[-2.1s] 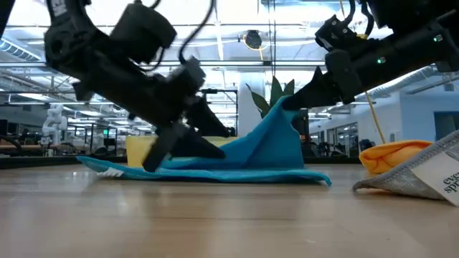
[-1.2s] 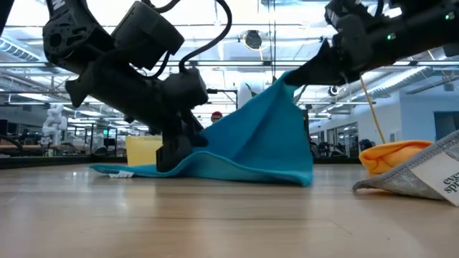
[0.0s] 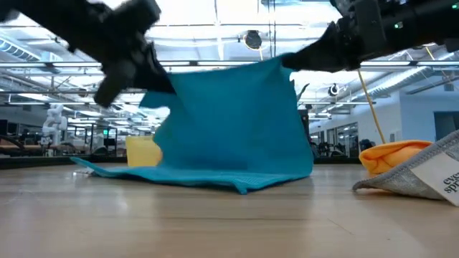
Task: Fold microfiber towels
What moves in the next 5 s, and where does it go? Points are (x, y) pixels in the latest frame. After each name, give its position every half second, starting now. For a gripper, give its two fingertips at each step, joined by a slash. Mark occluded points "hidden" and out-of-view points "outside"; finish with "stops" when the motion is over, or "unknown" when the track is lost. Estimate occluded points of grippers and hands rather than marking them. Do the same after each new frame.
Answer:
blue microfiber towel: (224, 129) (219, 97) (255, 97) (226, 124) (207, 143) (202, 143) (203, 143) (207, 151) (203, 157) (200, 158) (195, 162)
robot's left gripper: (178, 91)/(178, 92) (179, 3)/(179, 3) outside (170, 38)/(170, 39) (160, 104)/(160, 105) (138, 107)/(138, 107) (147, 116)/(147, 116) (171, 114)/(171, 114) (148, 148)/(148, 148) (125, 158)/(125, 159) (120, 159)/(119, 160)
robot's right gripper: (284, 63)/(284, 63) (289, 7)/(289, 7) outside (282, 30)/(282, 30) (280, 96)/(280, 96) (294, 109)/(294, 109) (282, 114)/(282, 114) (278, 105)/(278, 105) (299, 133)/(299, 133) (320, 134)/(320, 134) (325, 165)/(325, 165)

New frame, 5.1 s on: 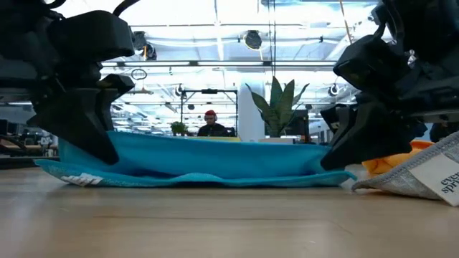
blue microfiber towel: (194, 163) (176, 162) (183, 176) (181, 176) (179, 176) (175, 175) (170, 174) (164, 173) (158, 172) (152, 166) (146, 164)
robot's left gripper: (116, 162)/(115, 162) (103, 152)/(99, 153) (84, 125)/(55, 124) (80, 170)/(46, 180) (59, 176)/(56, 176) (59, 165)/(35, 172) (56, 166)/(25, 175) (31, 170)/(29, 171) (22, 150)/(21, 150) (35, 130)/(35, 130) (32, 117)/(32, 117)
robot's right gripper: (324, 164)/(324, 164) (337, 156)/(328, 156) (345, 97)/(316, 110) (305, 140)/(299, 145) (298, 144)/(294, 148) (298, 144)/(294, 148) (299, 146)/(295, 149) (301, 124)/(296, 129) (304, 126)/(299, 131) (309, 127)/(302, 132) (310, 128)/(303, 133)

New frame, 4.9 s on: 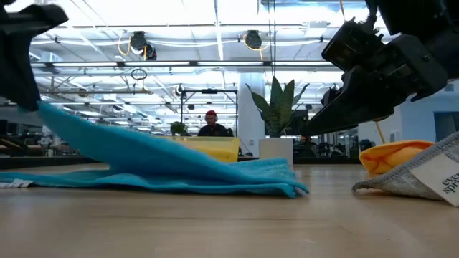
blue microfiber towel: (147, 162) (141, 170) (140, 177) (161, 176) (182, 175) (195, 174) (196, 174) (196, 174) (198, 173) (209, 164) (209, 164)
robot's left gripper: (38, 108)/(38, 108) (25, 135)/(24, 136) (23, 144)/outside (102, 171)/(93, 177) (112, 160)/(109, 161) (174, 143)/(173, 144) (193, 126)/(193, 127) (196, 123)/(195, 123) (211, 83)/(211, 83) (209, 89)/(205, 90) (227, 128)/(215, 158)
robot's right gripper: (309, 128)/(303, 133) (311, 128)/(304, 133) (311, 122)/(303, 129) (262, 160)/(264, 163) (286, 139)/(288, 139) (292, 144)/(280, 148) (278, 181)/(270, 173) (280, 176)/(275, 173) (271, 171)/(270, 170) (265, 138)/(265, 138) (263, 139)/(263, 139)

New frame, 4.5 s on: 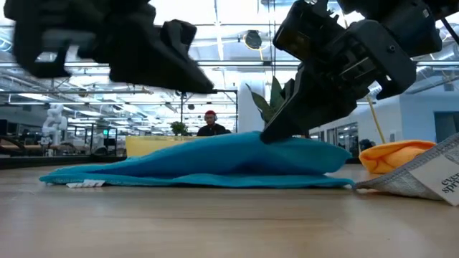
blue microfiber towel: (209, 164) (209, 164) (208, 164) (207, 164) (205, 163) (202, 162) (209, 164) (199, 174) (199, 174) (202, 176) (176, 176)
robot's left gripper: (209, 89)/(205, 90) (227, 128)/(215, 158) (181, 141)/(173, 161) (175, 147)/(170, 161) (211, 129)/(197, 169) (193, 119)/(193, 146) (168, 132)/(165, 147) (189, 172)/(172, 202) (193, 166)/(185, 187) (198, 190)/(195, 196) (173, 151)/(166, 154)
robot's right gripper: (265, 138)/(265, 138) (263, 139)/(263, 139) (263, 139)/(263, 139) (263, 139)/(263, 139) (263, 139)/(263, 139) (263, 140)/(263, 140) (264, 137)/(263, 137) (265, 136)/(262, 138) (286, 122)/(272, 124) (254, 157)/(254, 157) (258, 169)/(258, 169)

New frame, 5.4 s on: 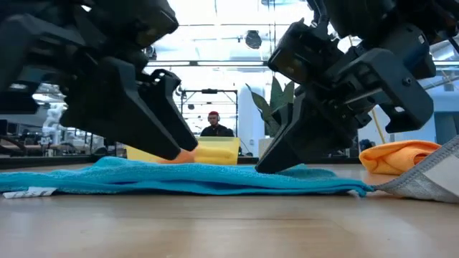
blue microfiber towel: (176, 178) (174, 181) (171, 180) (172, 178) (173, 176) (170, 176) (165, 176) stops
robot's left gripper: (192, 149)/(174, 157) (179, 194)/(165, 200) (198, 148)/(181, 150) (208, 169)/(207, 178) (205, 165)/(206, 171) (222, 172)/(224, 177) (224, 141)/(225, 144) (149, 177)/(145, 183) (153, 159)/(149, 167) (133, 147)/(128, 154) (159, 146)/(157, 152)
robot's right gripper: (262, 171)/(262, 171) (276, 187)/(275, 187) (272, 151)/(272, 151) (257, 182)/(257, 182) (251, 143)/(251, 143) (240, 166)/(240, 166) (231, 114)/(231, 114) (207, 192)/(207, 192) (196, 123)/(196, 123) (222, 184)/(222, 184) (200, 150)/(200, 150)

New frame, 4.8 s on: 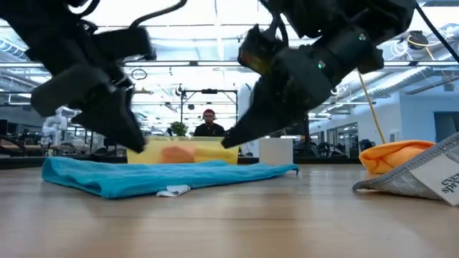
blue microfiber towel: (161, 177) (164, 177) (167, 178) (176, 178) (173, 178) (159, 182) (181, 183) (195, 184) (197, 183) (201, 182) (201, 182)
robot's left gripper: (144, 147)/(141, 153) (154, 154)/(152, 160) (148, 156)/(145, 163) (133, 161)/(127, 168) (117, 178)/(106, 186) (117, 168)/(100, 176) (125, 164)/(110, 171) (144, 150)/(125, 155) (124, 165)/(92, 171) (156, 124)/(139, 127) (176, 115)/(164, 118)
robot's right gripper: (226, 146)/(226, 146) (215, 189)/(215, 189) (208, 126)/(208, 126) (246, 155)/(246, 155) (250, 189)/(250, 189) (244, 144)/(244, 144) (282, 195)/(282, 195) (271, 145)/(271, 145) (289, 174)/(289, 174) (278, 130)/(276, 130) (312, 114)/(297, 113)

